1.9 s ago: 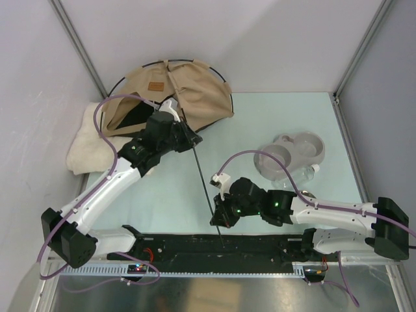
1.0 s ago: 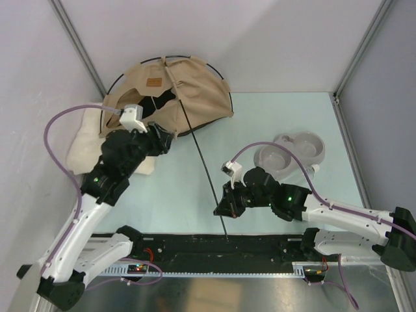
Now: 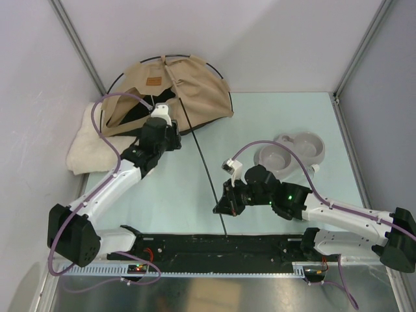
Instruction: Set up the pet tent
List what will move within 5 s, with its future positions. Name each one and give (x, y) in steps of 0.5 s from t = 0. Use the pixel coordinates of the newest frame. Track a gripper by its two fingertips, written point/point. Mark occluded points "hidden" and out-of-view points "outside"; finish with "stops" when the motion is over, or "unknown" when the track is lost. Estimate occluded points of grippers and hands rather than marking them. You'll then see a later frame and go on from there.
tan fabric pet tent: (168, 97) (168, 97) (168, 97) (167, 97) (166, 100) (165, 102) (166, 101) (166, 102) (167, 104) (168, 106) (169, 108)
thin black tent pole: (197, 146) (196, 144) (194, 142) (192, 140) (184, 133) (178, 125) (173, 114) (168, 109) (164, 108) (159, 107) (163, 110)
robot's left gripper: (169, 137)/(180, 137) (171, 133)/(175, 133) (174, 131)/(174, 131) (179, 134)/(179, 134) (175, 143)/(175, 143) (173, 153)/(173, 153) (175, 158)/(175, 158) (178, 167)/(178, 167) (179, 171)/(179, 171) (181, 174)/(181, 174) (180, 177)/(180, 177)
robot's right gripper: (214, 209)/(214, 209) (213, 208)/(213, 208) (212, 207)/(212, 207) (205, 204)/(205, 204) (190, 190)/(190, 190) (183, 174)/(183, 174) (173, 158)/(173, 158) (168, 143)/(168, 143) (163, 143)/(163, 143) (158, 147)/(158, 147) (161, 154)/(161, 154)

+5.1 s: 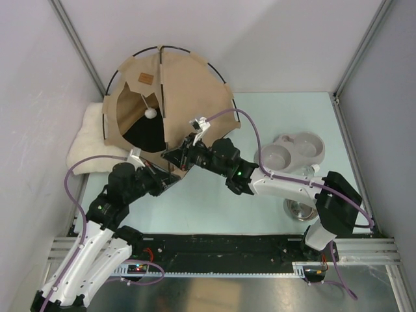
thin black tent pole: (164, 111) (186, 109) (186, 109) (186, 110) (186, 110) (186, 110) (188, 108) (191, 106) (193, 104) stops
robot's right gripper: (162, 154)/(162, 154) (163, 166)/(167, 162) (166, 178)/(171, 171) (165, 177)/(170, 172) (166, 178)/(169, 175) (166, 178)/(166, 177) (170, 173)/(170, 173) (174, 163)/(174, 163) (173, 157)/(173, 157) (174, 154)/(174, 154) (173, 154)/(173, 154)

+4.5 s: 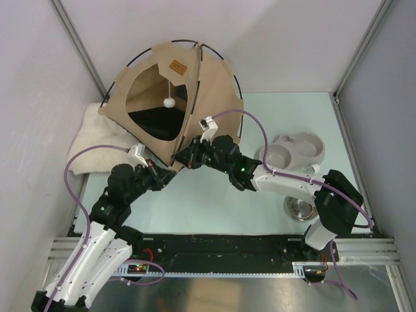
tan fabric pet tent: (174, 104) (174, 104) (174, 105) (174, 105) (174, 105) (174, 106) (173, 107) (172, 108) (171, 109) (172, 111) (179, 111)
thin black tent pole: (194, 103) (194, 103) (194, 103) (193, 104) (193, 104) (193, 104) (191, 105) (188, 107) (185, 109) (183, 112) (194, 110)
robot's left gripper: (176, 173)/(176, 173) (176, 173)/(176, 173) (176, 174)/(176, 174) (176, 175)/(176, 175) (176, 175)/(176, 175) (176, 175)/(176, 175) (175, 176)/(175, 176) (173, 179)/(173, 179) (175, 179)/(175, 179) (173, 177)/(178, 178) (157, 168)/(169, 169)
robot's right gripper: (174, 154)/(174, 154) (173, 154)/(173, 154) (173, 155)/(173, 155) (174, 156)/(174, 156) (172, 155)/(172, 155) (173, 157)/(173, 157) (174, 158)/(174, 158) (173, 163)/(173, 163) (173, 163)/(173, 163) (177, 172)/(177, 172) (193, 171)/(193, 171)

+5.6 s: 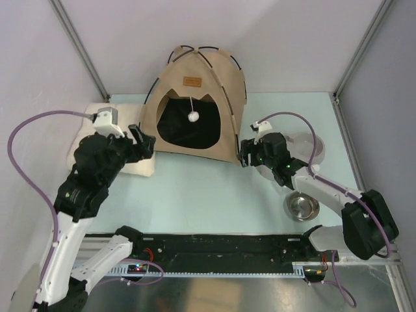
tan fabric pet tent: (195, 107) (195, 108) (196, 108) (205, 115) (214, 122) stops
thin black tent pole: (226, 99) (226, 99) (229, 99) (234, 104) (240, 108) stops
fluffy white cushion: (114, 138) (114, 138) (114, 138) (114, 138) (114, 138) (114, 138) (114, 138) (115, 138) (117, 137) (111, 137) (106, 142)
robot's left gripper: (134, 139)/(155, 137) (134, 134)/(159, 129) (131, 134)/(156, 131) (133, 136)/(157, 133) (129, 140)/(153, 133) (113, 156)/(129, 139) (88, 140)/(108, 127) (89, 166)/(103, 150) (102, 156)/(102, 156) (96, 130)/(96, 130) (84, 123)/(84, 123)
robot's right gripper: (238, 156)/(252, 151) (232, 135)/(250, 128) (235, 128)/(236, 128) (256, 132)/(257, 132) (251, 149)/(265, 144) (256, 142)/(278, 137) (266, 150)/(289, 147) (260, 154)/(281, 150) (262, 150)/(284, 146) (262, 149)/(283, 146) (258, 151)/(277, 147)

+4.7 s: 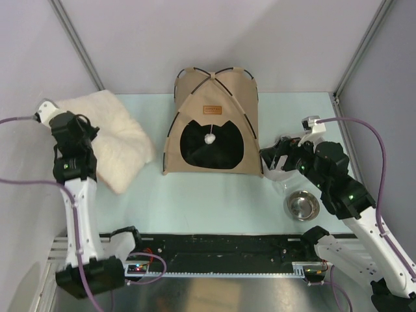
fluffy white cushion: (105, 138) (110, 145) (132, 150) (161, 156) (162, 152) (179, 161) (192, 179) (204, 181) (213, 175) (209, 166) (210, 161)
robot's left gripper: (86, 123)/(86, 123) (87, 128)/(87, 128) (97, 139)/(97, 139) (127, 131)/(127, 131) (133, 122)/(133, 122) (152, 135)/(152, 135) (189, 151)/(189, 151) (196, 161)/(196, 161) (206, 155)/(206, 155) (200, 145)/(200, 145) (198, 143)/(198, 143)
robot's right gripper: (261, 150)/(281, 147) (255, 152)/(274, 147) (232, 159)/(250, 148) (210, 159)/(227, 146) (206, 170)/(219, 155) (201, 169)/(209, 158) (209, 174)/(213, 172) (224, 172)/(225, 172) (226, 167)/(226, 167) (221, 152)/(221, 151) (217, 148)/(218, 148)

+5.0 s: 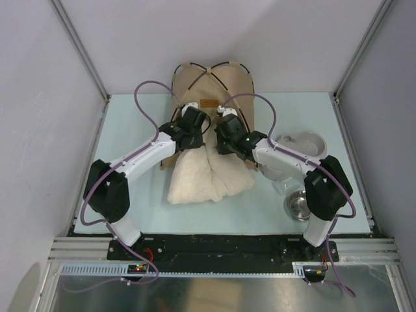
fluffy white cushion: (210, 161) (210, 161) (213, 164) (213, 164) (213, 164) (212, 164) (212, 157) (213, 146) (212, 135) (211, 129) (211, 126)
robot's left gripper: (198, 143)/(198, 143) (191, 141)/(203, 140) (187, 142)/(207, 141) (181, 147)/(202, 147) (172, 166)/(193, 167) (185, 182)/(198, 183) (198, 165)/(198, 165) (206, 155)/(206, 155) (199, 135)/(199, 135) (199, 130)/(199, 130) (201, 124)/(201, 124)
robot's right gripper: (218, 148)/(219, 148) (216, 145)/(233, 143) (219, 153)/(240, 149) (232, 171)/(254, 166) (238, 180)/(259, 176) (238, 183)/(243, 182) (232, 171)/(232, 171) (230, 161)/(230, 161) (230, 140)/(230, 140) (225, 135)/(225, 135) (226, 130)/(226, 130)

